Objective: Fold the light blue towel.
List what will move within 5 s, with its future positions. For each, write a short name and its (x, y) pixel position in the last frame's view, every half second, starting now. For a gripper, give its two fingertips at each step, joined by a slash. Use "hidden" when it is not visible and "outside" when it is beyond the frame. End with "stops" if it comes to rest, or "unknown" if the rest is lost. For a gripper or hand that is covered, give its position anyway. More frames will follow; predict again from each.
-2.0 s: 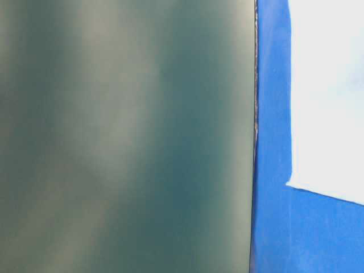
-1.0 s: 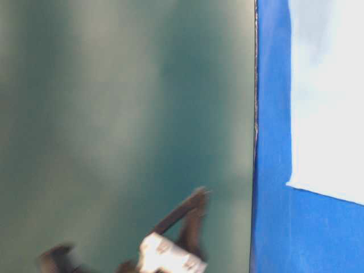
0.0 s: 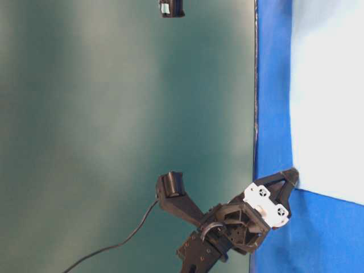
light blue towel: (329, 97) (329, 97) (321, 96) (317, 96) (332, 99) (342, 102) (348, 102) stops
robot's left gripper: (271, 175)/(289, 163) (285, 170)/(289, 169) (257, 167)/(259, 166) (253, 164)/(256, 164) (303, 175)/(308, 176) outside outside outside (293, 159)/(338, 179) (290, 154)/(327, 160) (309, 161)/(346, 166)
robot's right gripper: (296, 4)/outside outside outside outside outside outside outside outside outside outside outside

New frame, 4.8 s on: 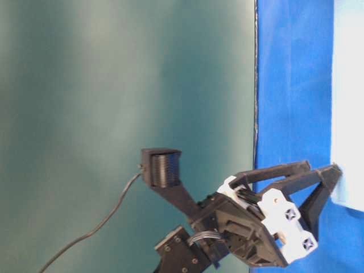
light blue towel: (348, 102) (349, 102) (337, 107) (308, 108) (276, 108) (265, 111) (268, 110) (281, 75) (274, 19) (319, 60) (321, 79)
robot's left gripper: (296, 155)/(333, 160) (325, 170)/(348, 174) (343, 183)/(350, 185) (241, 181)/(245, 183) (200, 195)/(203, 196) (204, 162)/(208, 166) (195, 106)/(199, 110) (215, 32)/(221, 32) outside (337, 49)/(346, 48) (355, 110)/outside
robot's right gripper: outside outside outside outside outside (189, 27)/(186, 22) (177, 119)/(173, 113) (184, 99)/(180, 93) (192, 53)/(187, 49) (223, 108)/(218, 103) (230, 122)/(224, 117)

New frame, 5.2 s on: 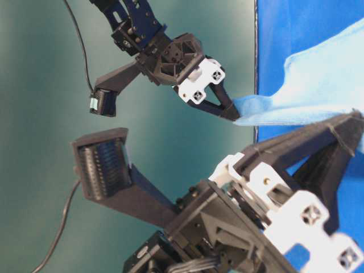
light blue towel: (321, 87) (323, 104) (325, 104) (325, 104) (325, 104) (325, 104) (325, 104) (324, 104) (318, 105) (310, 106) (314, 106)
robot's left gripper: (357, 118)/outside (265, 163)/(301, 184) (194, 221)/(206, 237) (174, 256)/outside (179, 238)/(186, 247) (218, 173)/(230, 160) (266, 160)/(283, 144) (282, 153)/(285, 150) (244, 150)/(247, 148) (237, 153)/(240, 151) (272, 168)/(276, 168)
robot's right gripper: (236, 124)/(227, 115) (220, 123)/(205, 106) (185, 61)/(179, 52) outside/(183, 2) (193, 6)/(191, 4) (243, 64)/(231, 51) (294, 80)/(277, 66) (296, 71)/(290, 66) (266, 68)/(260, 62) (241, 70)/(235, 65) (271, 51)/(263, 49)

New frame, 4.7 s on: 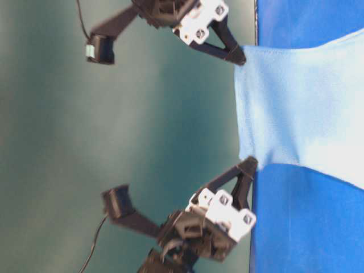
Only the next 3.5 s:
light blue towel: (306, 107) (321, 105) (328, 105) (334, 106) (338, 106) stops
robot's left gripper: (243, 158)/(246, 157) (294, 172)/(299, 173) (335, 175)/(343, 176) (316, 168)/(355, 177) (227, 204)/(248, 222) outside outside outside
robot's right gripper: (246, 64)/(239, 59) (291, 43)/(281, 42) (335, 45)/(323, 44) (349, 57)/(317, 54) (236, 19)/(223, 27) outside outside outside

